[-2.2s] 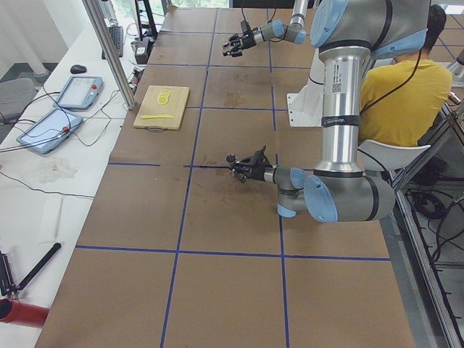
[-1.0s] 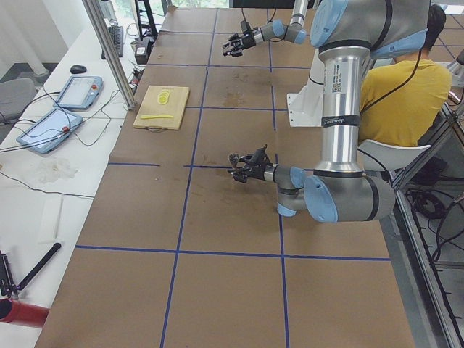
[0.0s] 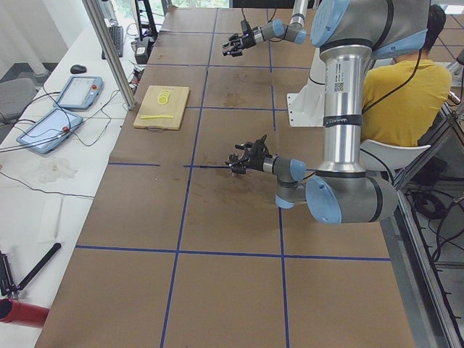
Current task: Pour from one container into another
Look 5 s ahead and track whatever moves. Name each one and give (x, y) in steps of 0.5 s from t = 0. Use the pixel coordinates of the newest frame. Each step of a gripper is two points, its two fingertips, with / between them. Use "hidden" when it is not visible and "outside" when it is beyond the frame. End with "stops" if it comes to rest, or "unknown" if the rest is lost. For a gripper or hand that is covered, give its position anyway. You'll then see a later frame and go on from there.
robot's left gripper: (225, 161)/(235, 147) (222, 151)/(232, 137) (209, 148)/(224, 137) (183, 159)/(202, 151) (155, 176)/(177, 171) (135, 213)/(158, 207) (143, 245)/(164, 230) (181, 251)/(193, 228) (195, 260)/(204, 234) (199, 259)/(202, 232) (192, 257)/(196, 230)

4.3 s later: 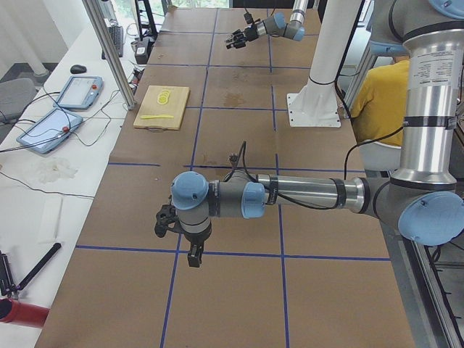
clear glass cup: (230, 42) (230, 44) (231, 46) (233, 49) (235, 53) (236, 56) stops
robot's left gripper: (199, 261)/(204, 234) (194, 257)/(197, 230) (190, 257)/(195, 230) (190, 256)/(195, 229) (190, 256)/(195, 229) stops
robot's right gripper: (227, 49)/(226, 45) (228, 52)/(227, 48) (229, 52)/(228, 47) (230, 56)/(229, 51) (232, 60)/(231, 55) (234, 63)/(233, 59) (234, 64)/(233, 60) (234, 64)/(233, 60) (236, 66)/(234, 58) (236, 64)/(234, 57) (236, 54)/(234, 46)

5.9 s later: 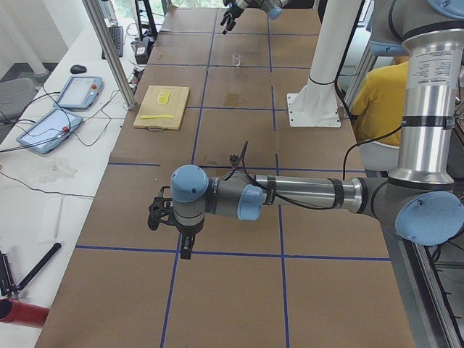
robot's right gripper: (224, 36)/(222, 28) (229, 14)/(227, 7) (238, 6)/(238, 0) (245, 9)/(246, 4) (248, 10)/(249, 5) stops

